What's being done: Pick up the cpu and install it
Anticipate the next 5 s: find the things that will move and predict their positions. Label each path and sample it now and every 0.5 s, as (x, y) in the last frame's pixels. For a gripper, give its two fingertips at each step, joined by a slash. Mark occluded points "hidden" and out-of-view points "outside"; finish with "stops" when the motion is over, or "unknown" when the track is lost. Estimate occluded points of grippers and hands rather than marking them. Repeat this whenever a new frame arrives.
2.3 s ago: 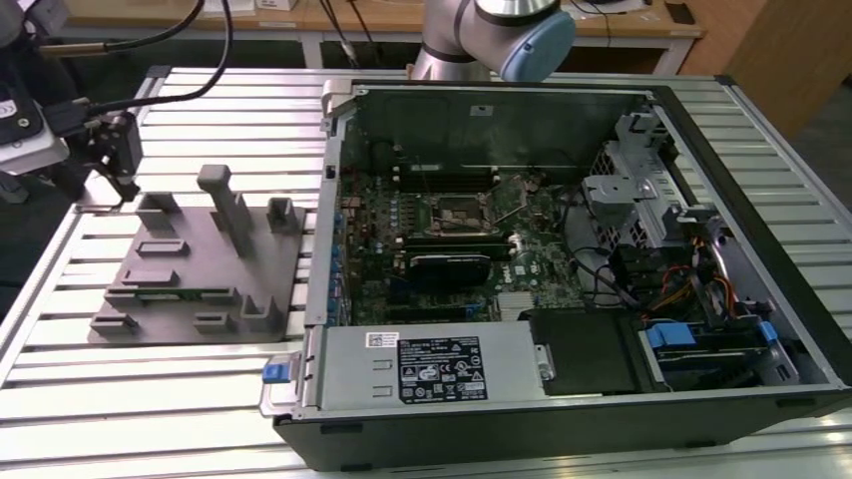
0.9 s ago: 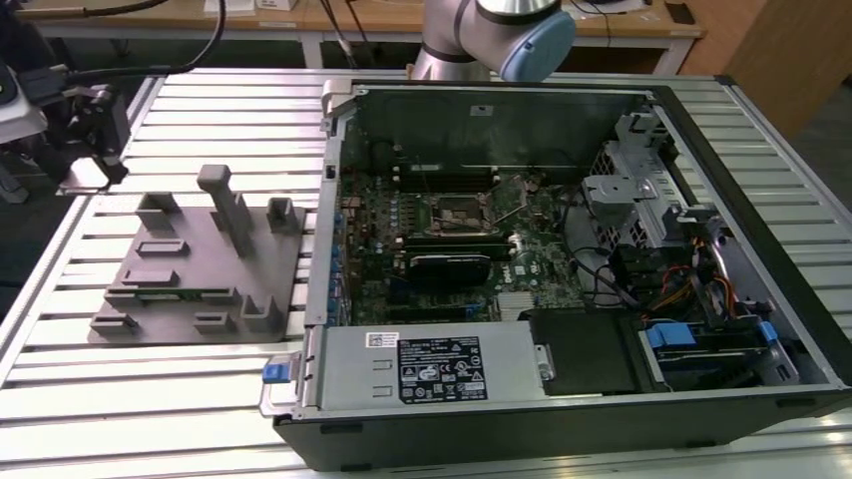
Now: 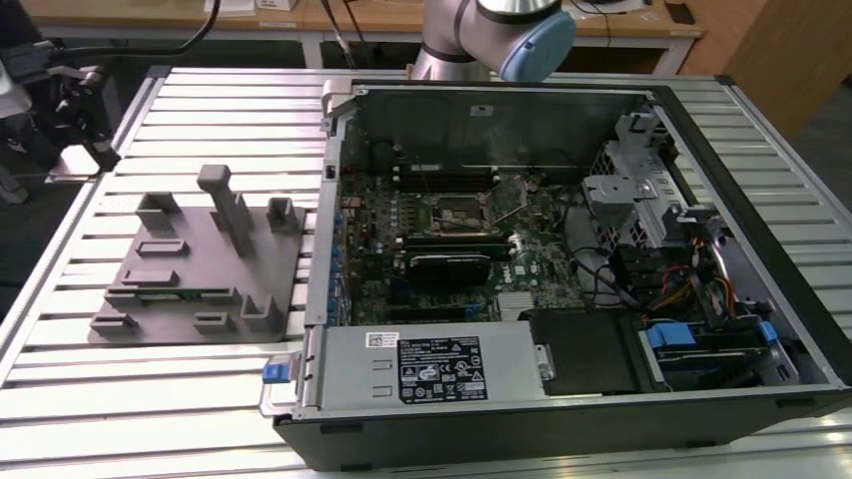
silver square CPU: (75, 164) (69, 157) (64, 149) (59, 142) (53, 134) (47, 127) (40, 119) (35, 110) (28, 99) (23, 91) (20, 85)
gripper: (116, 174)/(69, 173) (112, 167)/(64, 167) (107, 160)/(59, 160) (103, 154)/(54, 153) (98, 147)/(48, 146) (94, 139)/(43, 139) (89, 132)/(37, 131) (84, 124)/(31, 123) (79, 116)/(25, 115) (73, 106)/(18, 105) (70, 102)/(15, 101)

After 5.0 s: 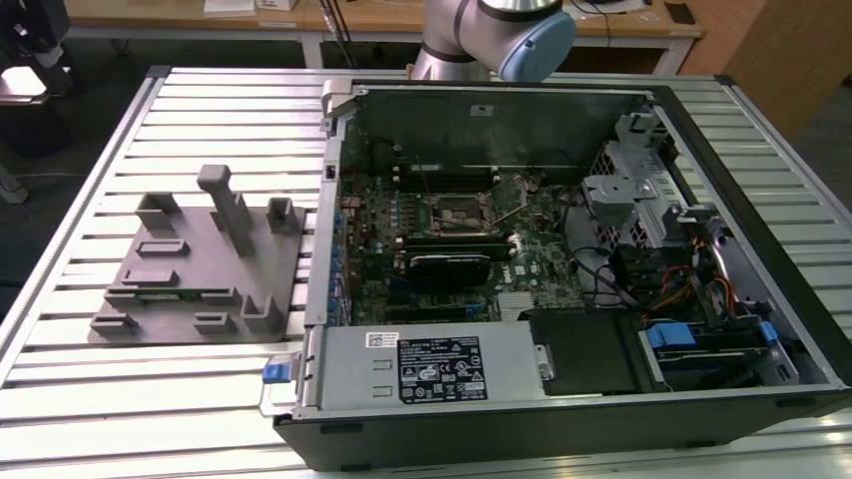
silver square CPU: (20, 85) (25, 84) (29, 84) (37, 84) (44, 84) (50, 83) (56, 83) (62, 82) (68, 81) (75, 81) (82, 80)
gripper: (70, 102)/(15, 101) (74, 102)/(19, 101) (82, 102)/(27, 101) (89, 101)/(35, 100) (95, 100)/(41, 100) (101, 100)/(47, 99) (107, 99)/(52, 98) (112, 99)/(58, 98) (117, 98)/(64, 97) (124, 98)/(70, 97) (130, 97)/(77, 96)

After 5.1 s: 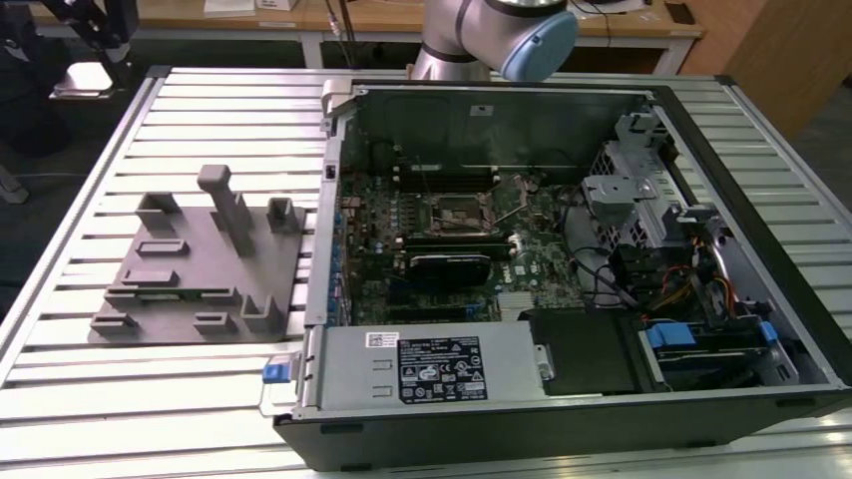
silver square CPU: (84, 80) (91, 79) (98, 79) (105, 79) (112, 78) (118, 77) (124, 77) (130, 76) (137, 75) (143, 74) (149, 74)
gripper: (132, 97)/(78, 96) (138, 96)/(85, 95) (144, 96)/(91, 95) (150, 95)/(97, 94) (156, 95)/(104, 94) (162, 94)/(109, 93) (167, 94)/(115, 93) (173, 93)/(121, 92) (179, 92)/(128, 91) (185, 92)/(134, 91) (191, 91)/(140, 90)

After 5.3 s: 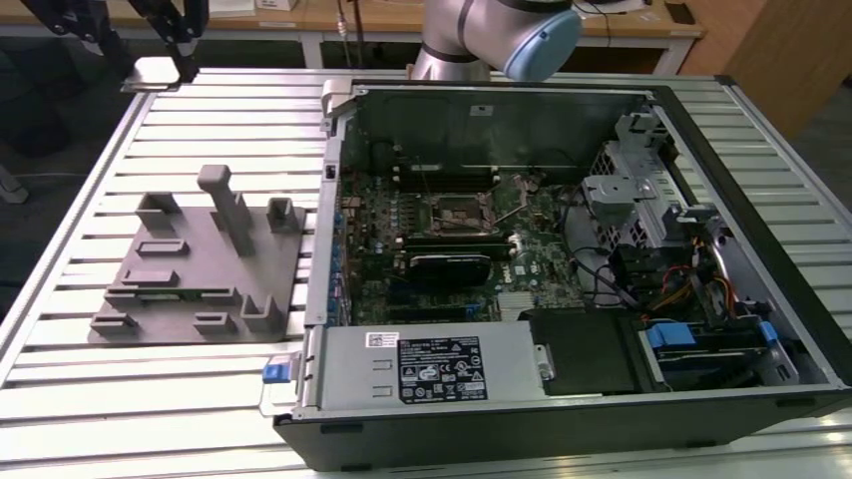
silver square CPU: (153, 73) (160, 72) (166, 72) (172, 72) (177, 71) (182, 71) (188, 70) (194, 69) (200, 68) (208, 68) (218, 67)
gripper: (194, 91)/(143, 90) (200, 90)/(149, 89) (206, 89)/(155, 88) (211, 89)/(160, 88) (215, 88)/(165, 87) (221, 88)/(170, 87) (226, 87)/(176, 86) (232, 86)/(182, 85) (237, 86)/(187, 85) (244, 85)/(195, 84) (254, 84)/(204, 83)

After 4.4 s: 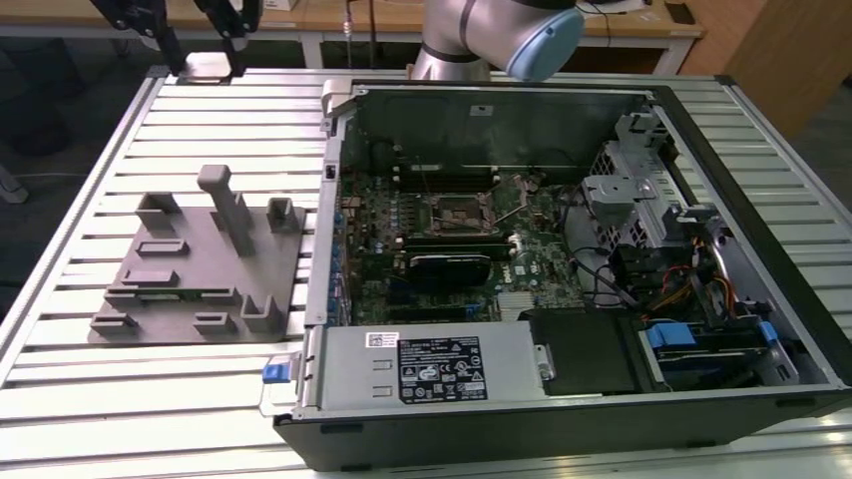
silver square CPU: (206, 68) (216, 67) (226, 67) (236, 67) (246, 67) (257, 69) (268, 74) (278, 77) (287, 81) (296, 84) (306, 87)
gripper: (243, 85)/(193, 84) (252, 84)/(202, 83) (262, 83)/(213, 82) (271, 83)/(222, 82) (280, 84)/(232, 83) (289, 86)/(241, 85) (301, 91)/(253, 90) (309, 94)/(262, 93) (317, 97)/(271, 96) (325, 101)/(280, 100) (334, 105)/(289, 104)

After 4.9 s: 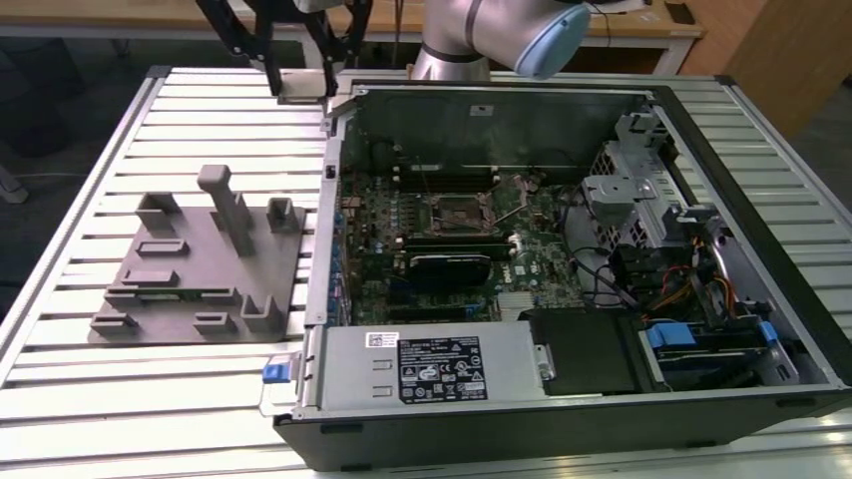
silver square CPU: (304, 87) (314, 90) (322, 93) (330, 97) (338, 100) (345, 103) (353, 106) (361, 109) (371, 112) (381, 114) (391, 116)
gripper: (332, 104)/(287, 103) (341, 107)/(296, 106) (350, 111)/(305, 109) (357, 113)/(313, 112) (363, 116)/(320, 115) (370, 119)/(327, 117) (376, 121)/(334, 120) (384, 124)/(343, 123) (394, 128)/(353, 126) (405, 130)/(364, 128) (417, 131)/(377, 130)

